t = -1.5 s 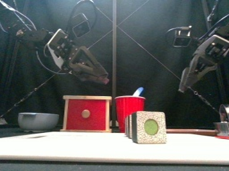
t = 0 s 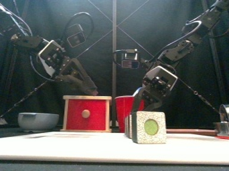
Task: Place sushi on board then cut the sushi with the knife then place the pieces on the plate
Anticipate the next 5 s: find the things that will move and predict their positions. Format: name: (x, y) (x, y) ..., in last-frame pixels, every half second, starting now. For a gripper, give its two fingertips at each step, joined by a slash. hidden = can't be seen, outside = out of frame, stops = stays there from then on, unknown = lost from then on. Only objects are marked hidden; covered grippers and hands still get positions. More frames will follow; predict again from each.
sushi piece with red centre: (135, 126) (156, 118) (168, 117) (168, 123) (168, 126) stops
sushi piece with green centre: (138, 126) (138, 126) (138, 126) (138, 126) (138, 126) (138, 126) (137, 126) (153, 116) (170, 110) (176, 119) (181, 126)
robot's left gripper: (88, 94)/(84, 89) (88, 94)/(84, 89) (89, 95)/(84, 90) (89, 95)/(84, 90) (89, 95)/(85, 90) (88, 95)/(84, 90) (87, 96)/(83, 91) stops
robot's right gripper: (129, 116)/(127, 118) (154, 100)/(154, 103) (161, 122)/(164, 123) (159, 114)/(162, 117) (152, 92)/(147, 99) (140, 102)/(135, 108) (134, 113)/(129, 117) (148, 110)/(146, 113) (165, 107)/(167, 109) (175, 129)/(178, 130) (165, 108)/(166, 111)

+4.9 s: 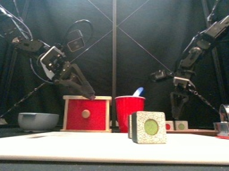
sushi piece with red centre: (142, 126) (142, 126) (144, 123) (151, 114) (165, 108) (182, 116) (186, 126) stops
sushi piece with green centre: (149, 127) (149, 127) (149, 127) (149, 127) (149, 127) (149, 127) (149, 127) (149, 127) (149, 127) (149, 127) (160, 118)
robot's right gripper: (169, 116)/(172, 118) (155, 90)/(147, 97) (141, 103)/(133, 110) (137, 115)/(133, 118) (162, 104)/(162, 107) (178, 117)/(181, 118) (180, 126)/(185, 127) (167, 89)/(162, 96) (160, 79)/(147, 92) (149, 93)/(134, 105) (153, 109)/(143, 115)

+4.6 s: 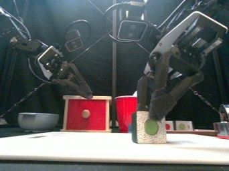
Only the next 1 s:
sushi piece with green centre: (149, 127) (164, 116) (190, 111)
robot's right gripper: (148, 102)/(133, 111) (158, 105)/(150, 110) (184, 110)/(184, 112)

